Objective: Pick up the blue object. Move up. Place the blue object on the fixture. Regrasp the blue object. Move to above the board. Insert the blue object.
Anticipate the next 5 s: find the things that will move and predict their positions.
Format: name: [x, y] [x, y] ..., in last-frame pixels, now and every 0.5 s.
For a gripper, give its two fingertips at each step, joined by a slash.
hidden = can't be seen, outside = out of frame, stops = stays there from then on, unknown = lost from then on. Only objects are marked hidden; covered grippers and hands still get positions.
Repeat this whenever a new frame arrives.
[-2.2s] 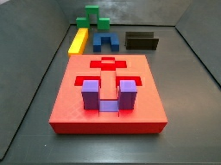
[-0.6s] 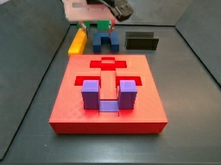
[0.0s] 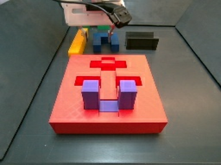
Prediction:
blue U-shaped block: [106, 42] [106, 42] [106, 42] [105, 42] [104, 42] [104, 39] [104, 33] [109, 27] [118, 23] [121, 25] [122, 27]
gripper: [108, 41]/[87, 42] [108, 45]/[87, 46] [101, 47]/[92, 47] [100, 47]/[91, 47] [100, 46]/[91, 47] [99, 47]/[90, 47] [99, 36]/[89, 37] [105, 31]/[95, 32] [115, 26]/[105, 27] [116, 27]/[106, 27] [116, 28]/[106, 28]

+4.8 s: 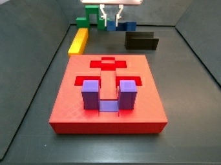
blue U-shaped block: [121, 27] [123, 28] [132, 30] [138, 29] [140, 30] [142, 32] [144, 33] stops
gripper: [116, 27]/[106, 27] [118, 28]/[107, 28] [128, 29]/[117, 28] [135, 27]/[125, 26] [139, 28]/[129, 28] [142, 30]/[132, 30] [149, 25]/[127, 25] [153, 8]/[129, 7] [153, 8]/[129, 6] [154, 9]/[129, 7] [154, 10]/[130, 7]

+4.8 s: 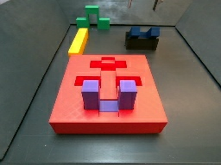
gripper: [154, 10]/[129, 7] [154, 9]/[129, 7] [153, 7]/[128, 6] [152, 5]/[126, 3] [152, 6]/[126, 5] [151, 12]/[125, 12] [148, 25]/[124, 25] [146, 30]/[124, 29] [141, 33]/[128, 32] [138, 34]/[128, 34] [139, 33]/[129, 33]

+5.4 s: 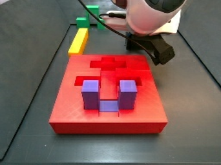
blue U-shaped block: hidden [146, 22] hidden hidden hidden hidden hidden [127, 12] [120, 26] [114, 41] [110, 47]
gripper: [139, 32]/[129, 31] [141, 25]/[130, 24] outside outside outside outside outside outside [110, 17]/[94, 16] [107, 30]/[91, 29] [102, 37]/[87, 36]

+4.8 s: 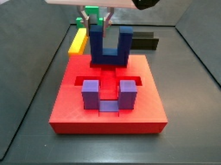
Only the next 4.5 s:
blue U-shaped block: [111, 46] [108, 47] [108, 48] [107, 45] [107, 42] [108, 44] [108, 47] [109, 49] [111, 45] [110, 47]
gripper: [104, 35]/[89, 34] [100, 37]/[85, 37] [101, 38]/[86, 38] [100, 35]/[86, 34] [99, 31]/[84, 30] [100, 36]/[85, 36] [100, 40]/[85, 39] [102, 40]/[87, 39] [104, 34]/[90, 34] [103, 37]/[88, 36]

